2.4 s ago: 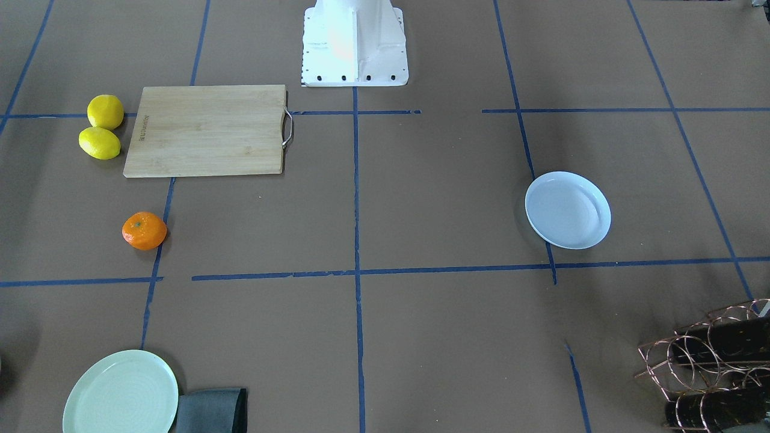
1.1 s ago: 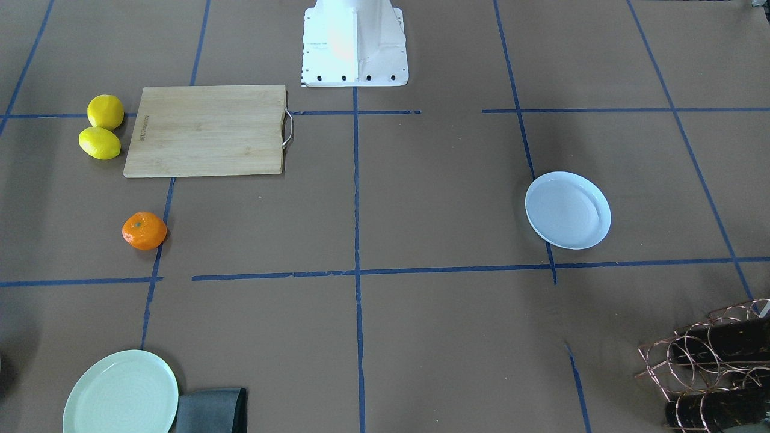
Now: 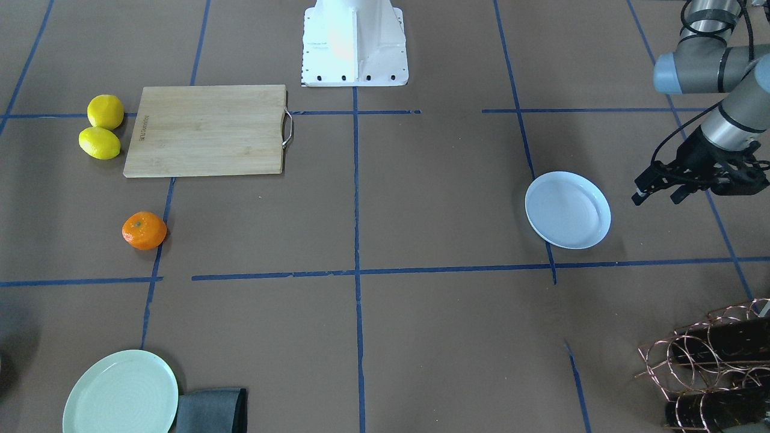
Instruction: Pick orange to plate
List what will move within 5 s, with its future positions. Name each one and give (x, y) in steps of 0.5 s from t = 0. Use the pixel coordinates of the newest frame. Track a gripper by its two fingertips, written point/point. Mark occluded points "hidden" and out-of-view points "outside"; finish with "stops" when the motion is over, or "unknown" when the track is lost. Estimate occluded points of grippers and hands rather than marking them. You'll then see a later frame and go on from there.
pale blue plate: (568, 210) (568, 210) (567, 209) (564, 205) (561, 201) (577, 212) (514, 240) (396, 224) (362, 209) (355, 207) (354, 208)
robot's left gripper: (673, 202)/(637, 202) (636, 203)/(601, 206) (617, 202)/(584, 204) (603, 204)/(587, 205) (594, 199)/(592, 199) (622, 205)/(620, 205) (558, 231)/(557, 231) (433, 212)/(432, 212) (397, 195)/(396, 195) (402, 196)/(387, 198) (447, 209)/(409, 212)
robot's right gripper: outside outside outside outside outside outside outside outside outside outside (34, 194)/outside

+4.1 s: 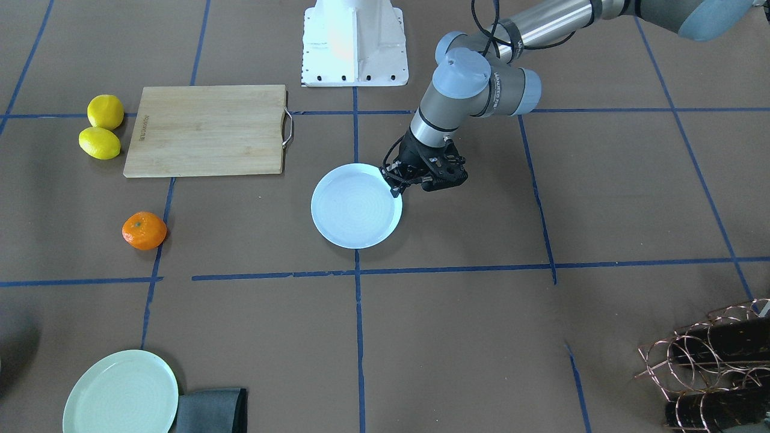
orange: (144, 231) (144, 231) (144, 231) (144, 231) (144, 231) (144, 231) (144, 231) (149, 230) (174, 224) (225, 217) (302, 208)
robot's left gripper: (394, 194)/(393, 194) (410, 200)/(390, 202) (459, 210)/(419, 212) (524, 210)/(478, 209) (544, 211)/(497, 210) (545, 211)/(498, 210) (545, 211)/(498, 210) (545, 211)/(498, 210) (557, 212)/(508, 210) (614, 216)/(561, 208) (697, 210)/(642, 201)
robot's right gripper: outside outside (60, 199)/(8, 204) (134, 210)/(84, 214) (159, 218)/(110, 222) (163, 226)/(116, 230) (168, 232)/(122, 236) (166, 236)/(128, 239) (183, 226)/(145, 232) (246, 215)/(209, 222) (323, 209)/(288, 215)

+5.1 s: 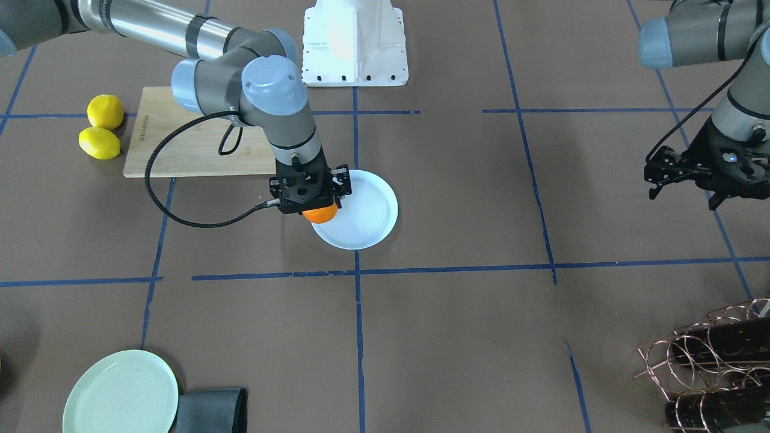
orange: (319, 206) (338, 205) (351, 204) stops
robot's left gripper: (706, 208)/(651, 198) (753, 201)/(695, 190) (767, 195)/(710, 186) outside/(737, 187) outside/(769, 176) outside outside stops
robot's right gripper: (336, 208)/(301, 215) (361, 205)/(328, 210) (372, 206)/(333, 212) (360, 195)/(314, 202) (256, 194)/(203, 204) (124, 209)/(64, 223) outside outside outside outside outside

